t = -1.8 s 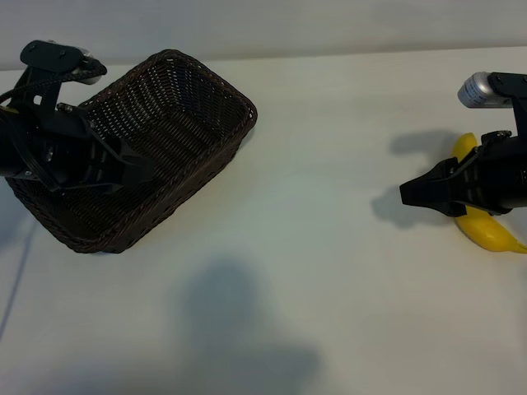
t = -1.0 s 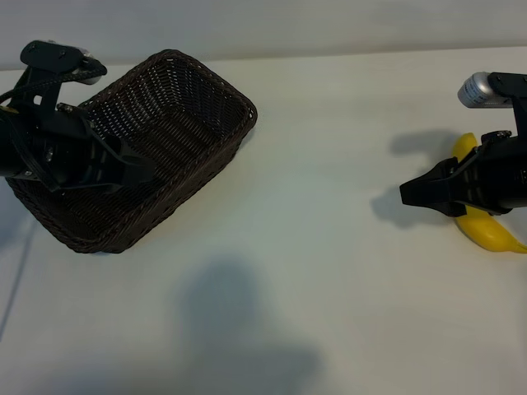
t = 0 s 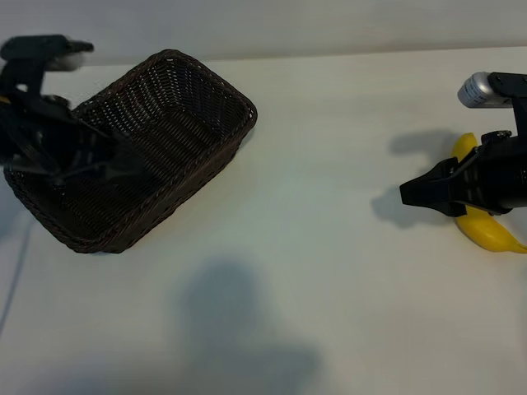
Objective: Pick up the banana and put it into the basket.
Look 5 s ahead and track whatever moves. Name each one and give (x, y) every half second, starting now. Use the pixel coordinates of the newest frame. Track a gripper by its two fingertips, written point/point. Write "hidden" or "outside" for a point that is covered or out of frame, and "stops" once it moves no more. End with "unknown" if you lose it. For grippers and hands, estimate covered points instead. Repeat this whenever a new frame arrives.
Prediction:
dark brown wicker basket: (133, 151) (133, 151) (133, 151) (133, 151) (133, 151) (133, 151) (133, 151) (136, 150) (143, 148) (153, 141) (170, 127)
robot's left gripper: (104, 160)/(140, 164) (36, 160)/(81, 152) (36, 191)/(79, 175) outside/(30, 184) (20, 221)/(59, 198) (34, 226)/(71, 204) (42, 232)/(78, 211) (45, 229)/(79, 208) (57, 221)/(73, 210) (59, 200)/(70, 193) (62, 153)/(72, 149)

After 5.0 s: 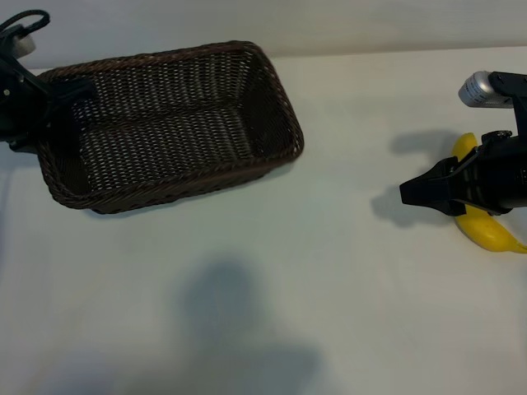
dark brown wicker basket: (170, 127) (203, 148) (237, 169) (259, 173) stops
robot's left gripper: (62, 153)/(72, 149) (85, 168)/(95, 165) (137, 180)/(146, 178) (166, 181)/(175, 180) (166, 179)/(175, 178) (148, 187)/(183, 183) (139, 194)/(169, 192) (134, 200)/(172, 199) (118, 158)/(158, 158) (57, 86)/(103, 92) outside/(23, 89)

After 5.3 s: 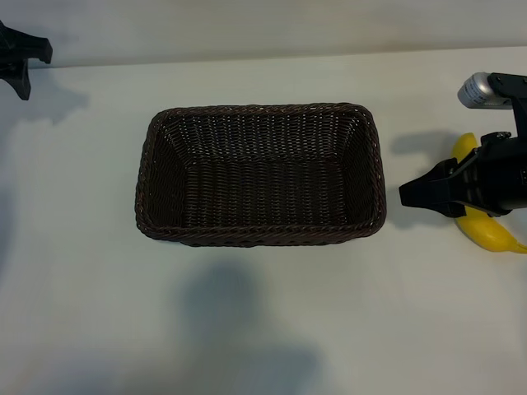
robot's left gripper: outside/(22, 89) outside/(10, 89) outside outside outside outside outside outside outside stops
robot's right gripper: (407, 196)/(436, 191) (406, 197)/(435, 192) (406, 198)/(435, 193) (406, 200)/(434, 195) (406, 200)/(434, 195) (405, 200)/(434, 195) (404, 202)/(432, 197) (402, 205)/(430, 202) (408, 183)/(437, 180) (447, 126)/(484, 124) (469, 157)/(511, 153)

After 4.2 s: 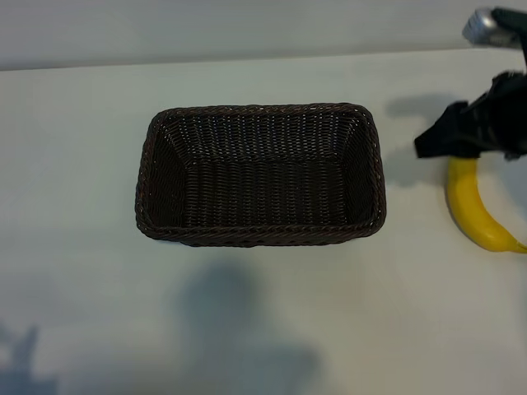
yellow banana: (475, 202) (475, 202) (475, 202) (475, 202) (475, 202) (463, 188) (437, 155) (410, 123) (361, 115) (295, 142) (270, 159)
robot's right gripper: (421, 152)/(453, 149) (469, 137)/(509, 137) (462, 149)/(503, 145) (451, 174)/(489, 169) (445, 195)/(481, 190) (448, 198)/(474, 194) (473, 155)/(502, 149) (421, 101)/(448, 91) (349, 149)/(353, 120) (292, 171)/(291, 142) (268, 193)/(268, 168)

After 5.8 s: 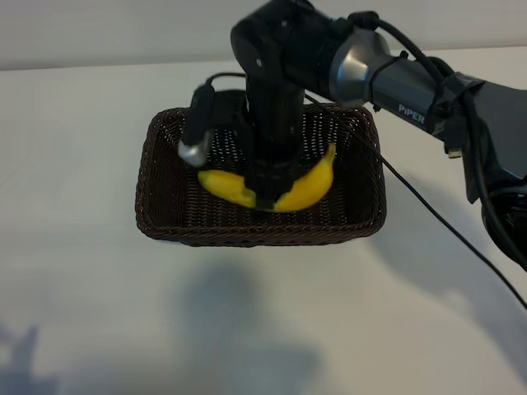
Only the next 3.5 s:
yellow banana: (271, 190) (278, 178) stops
robot's right gripper: (268, 199)/(273, 162) (264, 130)/(278, 95) (344, 68)/(375, 51) (442, 37)/(479, 35) (497, 89)/outside outside outside outside

